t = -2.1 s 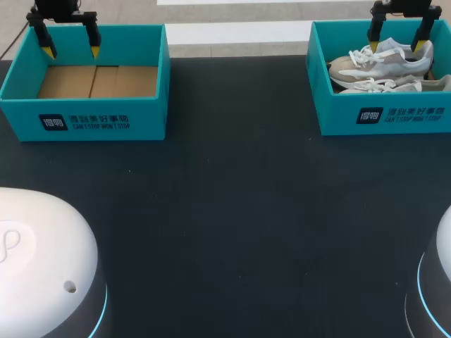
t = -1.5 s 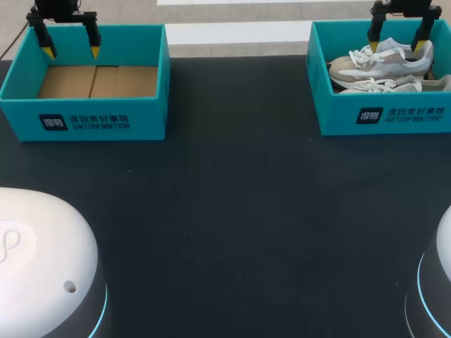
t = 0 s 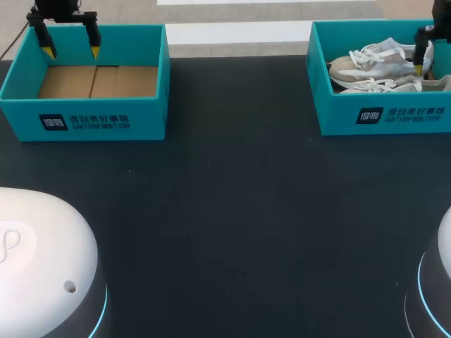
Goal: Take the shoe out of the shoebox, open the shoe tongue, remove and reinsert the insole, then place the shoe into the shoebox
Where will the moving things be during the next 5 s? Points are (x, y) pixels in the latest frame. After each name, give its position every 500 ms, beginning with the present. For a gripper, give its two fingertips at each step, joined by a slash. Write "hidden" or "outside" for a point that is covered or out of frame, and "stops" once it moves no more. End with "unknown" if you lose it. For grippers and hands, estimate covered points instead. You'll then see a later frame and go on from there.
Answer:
white and beige sneaker: (396, 97) (396, 97) (396, 97) (396, 97) (397, 94) (401, 88) (407, 66) (395, 50) (371, 51) (338, 83) (323, 102)
robot's right gripper: (420, 76)/outside (435, 82)/outside (436, 87)/outside (438, 92)/outside (438, 102)/outside (447, 101)/outside outside outside (433, 50)/(438, 50) (403, 90)/(408, 89) (393, 110)/(398, 110)

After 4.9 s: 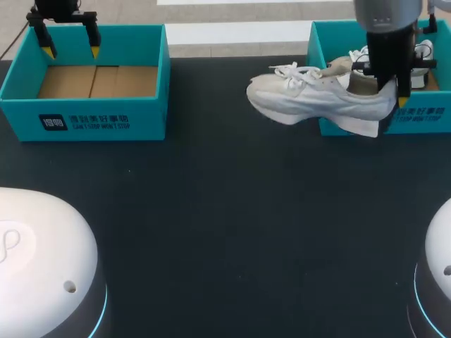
white and beige sneaker: (323, 101) (321, 107) (296, 129) (256, 170) (241, 183) (237, 193) (236, 207) stops
robot's right gripper: (392, 109)/(397, 109) (394, 111)/(400, 111) (366, 136)/(371, 136) (326, 170)/(331, 170) (311, 181)/(316, 180) (303, 185)/(308, 185) (302, 198)/(307, 197) (302, 205)/(307, 205) (286, 205)/(312, 202) (279, 190)/(319, 181) (268, 190)/(302, 167)

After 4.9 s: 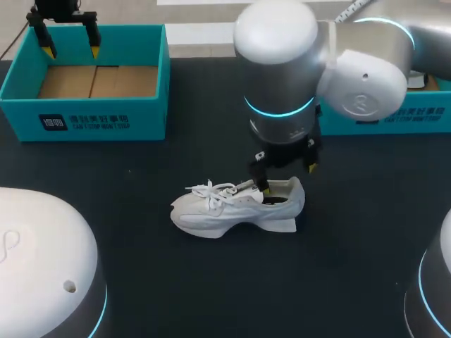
robot's right gripper: (269, 192)/(304, 173) (274, 193)/(295, 162) (279, 199)/(282, 163) (295, 206)/(292, 168) (319, 203)/(313, 166) (319, 208)/(315, 171) (329, 213)/(324, 179) (330, 214)/(325, 179) (331, 215)/(326, 180) (328, 216)/(323, 181) (320, 220)/(317, 187)

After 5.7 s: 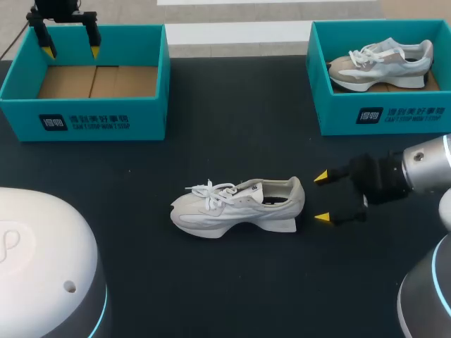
robot's left gripper: (58, 59)/(94, 58) (58, 59)/(94, 58) (58, 59)/(94, 58) (58, 59)/(94, 58) (58, 59)/(94, 58) (58, 59)/(94, 58) (71, 71)/(109, 68) (105, 97)/(146, 92) (111, 110)/(153, 104) (121, 126)/(164, 122) (147, 165)/(191, 165)
robot's right gripper: (316, 220)/(316, 187) (298, 224)/(300, 192) (285, 226)/(286, 194) (274, 229)/(274, 197) (272, 228)/(271, 199) stops

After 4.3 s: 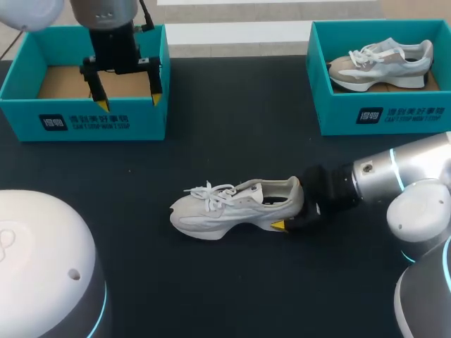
robot's left gripper: (112, 112)/(153, 107) (135, 149)/(178, 148) (169, 182)/(213, 186) (202, 180)/(244, 181) (219, 180)/(260, 181) (220, 180)/(261, 182) (227, 184)/(266, 186) (230, 193)/(267, 197) (223, 196)/(259, 200) (214, 192)/(251, 195) (219, 192)/(237, 194)

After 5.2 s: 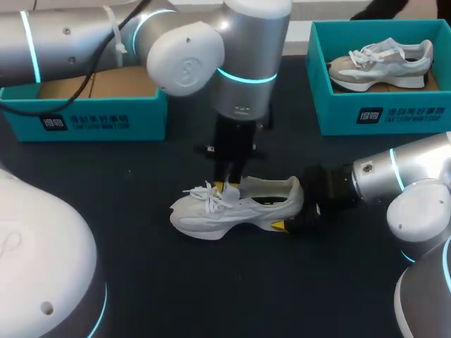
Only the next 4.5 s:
robot's left gripper: (221, 192)/(227, 193) (199, 186)/(201, 186) (185, 198)/(186, 198) (169, 207)/(185, 207) (158, 189)/(193, 190) (172, 153)/(207, 164) (215, 136)/(234, 154) (249, 170)/(250, 172) (255, 195)/(254, 195) (256, 194)/(256, 194)

